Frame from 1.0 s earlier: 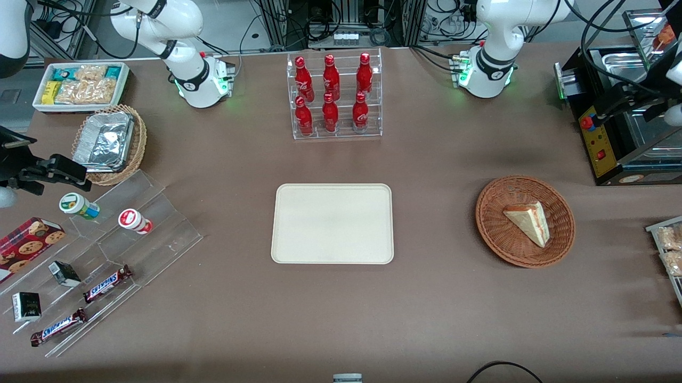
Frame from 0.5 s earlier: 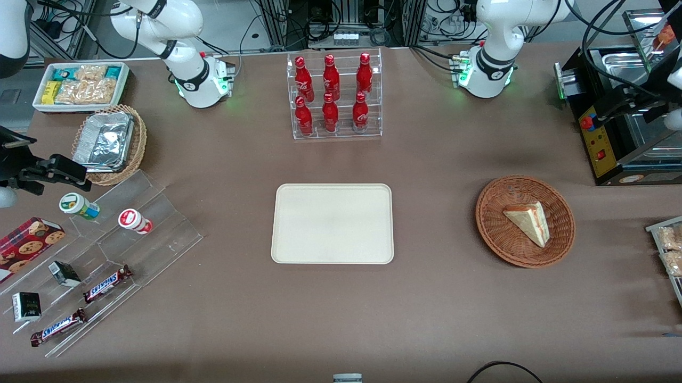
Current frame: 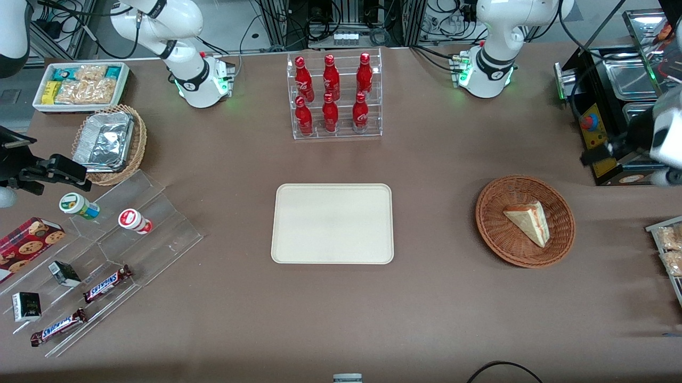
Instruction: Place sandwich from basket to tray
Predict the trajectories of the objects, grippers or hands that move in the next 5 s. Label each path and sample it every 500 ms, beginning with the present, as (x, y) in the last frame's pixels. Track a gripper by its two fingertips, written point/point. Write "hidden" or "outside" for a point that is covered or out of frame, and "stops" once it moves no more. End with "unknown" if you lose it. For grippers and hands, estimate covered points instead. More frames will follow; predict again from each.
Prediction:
triangular sandwich: (531, 222) (531, 222) (531, 222) (531, 222) (531, 222) (531, 222) (525, 218) (507, 204) (463, 202) (401, 210) (364, 216)
gripper: (584, 161)/(623, 146) (557, 203)/(581, 181) (537, 213)/(554, 190) (531, 216)/(548, 194) (526, 218)/(542, 197) (525, 220)/(537, 203) (529, 210)/(535, 204) (516, 187)/(521, 183) (453, 175)/(458, 172) (389, 184)/(394, 183) (360, 202)/(364, 201)

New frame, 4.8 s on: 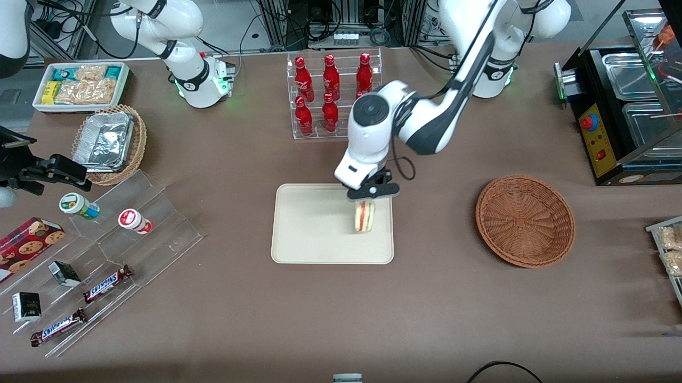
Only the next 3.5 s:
gripper: (364, 193)/(369, 192) (359, 209)/(363, 208) (357, 212)/(370, 210) (354, 202)/(385, 195) (402, 175)/(437, 160) (478, 176)/(516, 160) (550, 147)/(592, 135) (582, 137)/(625, 128)

